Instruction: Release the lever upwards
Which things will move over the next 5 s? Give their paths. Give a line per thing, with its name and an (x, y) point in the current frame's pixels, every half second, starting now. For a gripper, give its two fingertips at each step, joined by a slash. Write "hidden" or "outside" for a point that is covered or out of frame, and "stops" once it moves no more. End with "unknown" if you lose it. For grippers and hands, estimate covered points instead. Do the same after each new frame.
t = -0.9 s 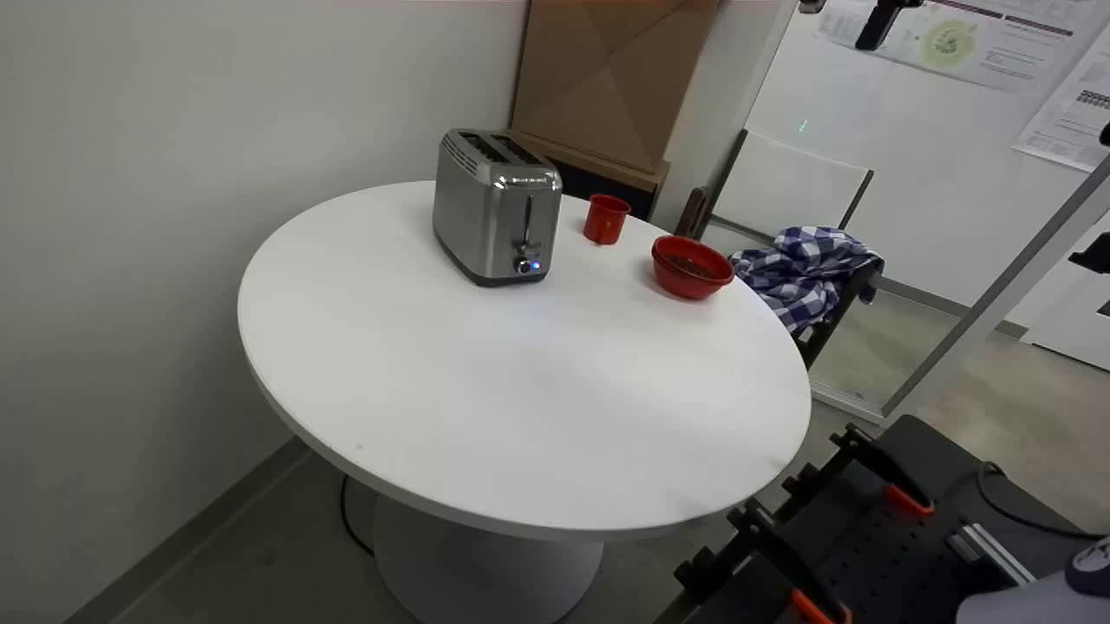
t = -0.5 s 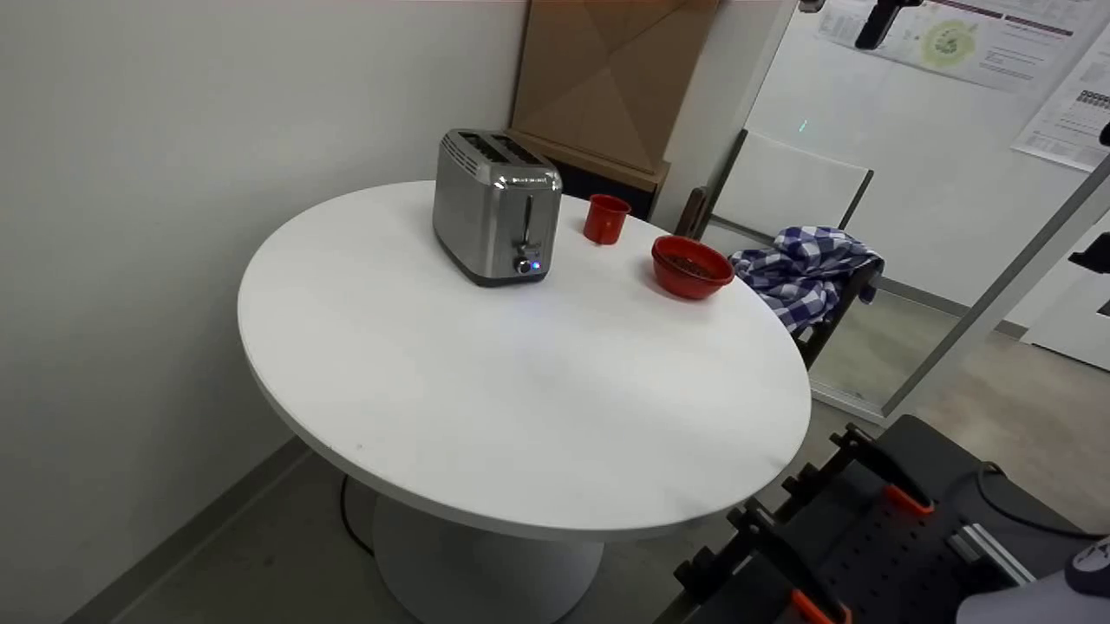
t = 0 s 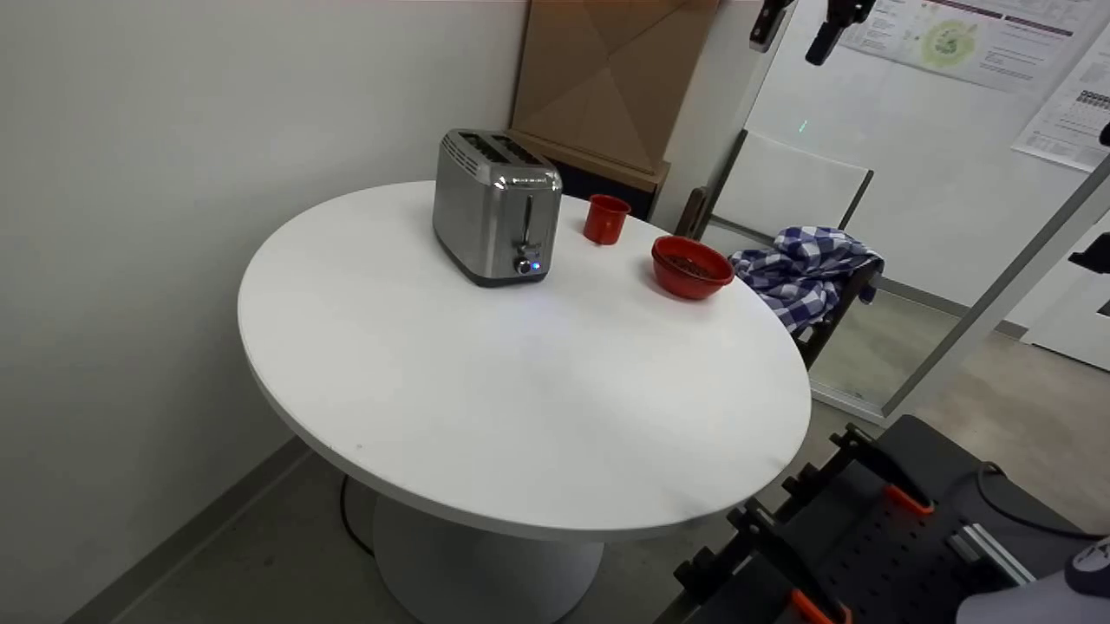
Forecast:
toaster lever: (527, 248) (527, 248) (527, 248) (527, 248) (527, 248) (527, 248) (527, 248) (534, 213) stops
gripper: (810, 63)/(758, 53) (736, 130)/(687, 141) (700, 187)/(654, 202) (657, 218)/(611, 231) (621, 244)/(577, 258) (599, 257)/(556, 272) (589, 258)/(548, 275) (582, 250)/(541, 267) (584, 281)/(541, 296) (590, 296)/(543, 306) (606, 250)/(560, 254)

